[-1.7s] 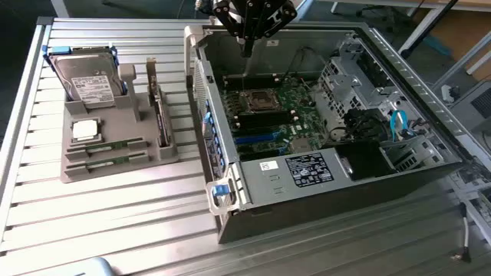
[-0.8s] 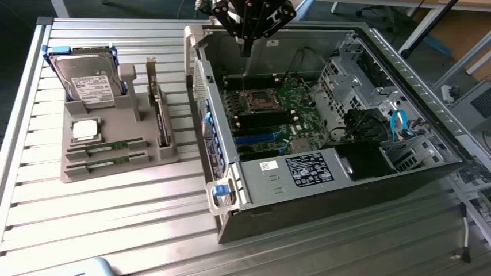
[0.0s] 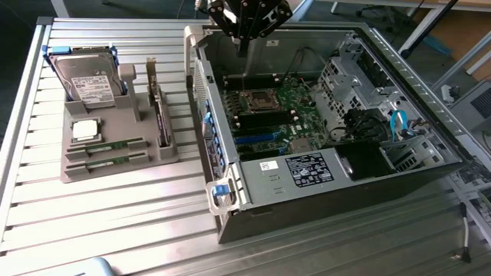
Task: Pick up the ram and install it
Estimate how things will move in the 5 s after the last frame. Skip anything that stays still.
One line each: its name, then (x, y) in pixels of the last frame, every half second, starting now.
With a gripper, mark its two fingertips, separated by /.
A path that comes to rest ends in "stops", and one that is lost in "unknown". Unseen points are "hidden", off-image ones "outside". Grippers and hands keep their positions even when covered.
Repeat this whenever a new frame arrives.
gripper: (241, 54)/(240, 54) (238, 54)/(238, 54) (235, 54)/(234, 54) (229, 55)/(229, 55) (224, 55)/(223, 55) (218, 55)/(217, 55) (211, 55)/(211, 55) (203, 55)/(203, 55) (195, 55)/(194, 55) (186, 55)/(186, 55) (177, 56)/(176, 56)

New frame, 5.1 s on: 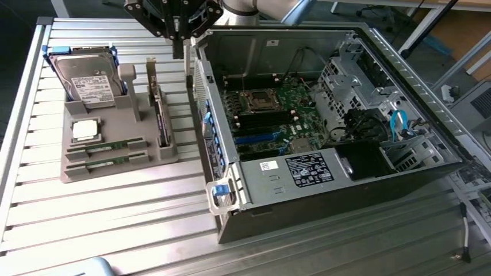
gripper: (175, 56)/(175, 56) (164, 56)/(164, 56) (154, 56)/(154, 56) (142, 56)/(142, 56) (130, 57)/(130, 57) (119, 57)/(118, 57) (105, 57)/(104, 57) (91, 57)/(91, 57) (88, 57)/(88, 57) (83, 57)/(83, 57) (83, 57)/(82, 57)

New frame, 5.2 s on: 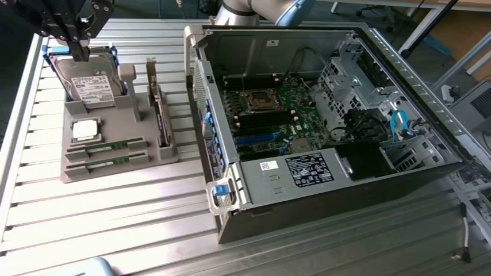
gripper: (83, 57)/(82, 57) (83, 59)/(82, 59) (82, 62)/(82, 62) (82, 62)/(82, 62) (82, 62)/(82, 62) (82, 64)/(82, 64) (82, 65)/(82, 65) (82, 67)/(81, 67) (82, 68)/(81, 68) stops

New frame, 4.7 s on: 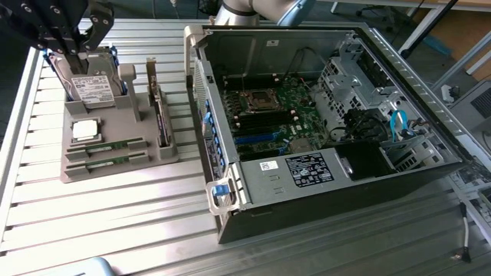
gripper: (81, 70)/(81, 70) (81, 71)/(81, 71) (81, 74)/(80, 74) (81, 76)/(80, 76) (81, 78)/(80, 78) (80, 80)/(80, 80) (80, 82)/(80, 82) (80, 84)/(79, 84) stops

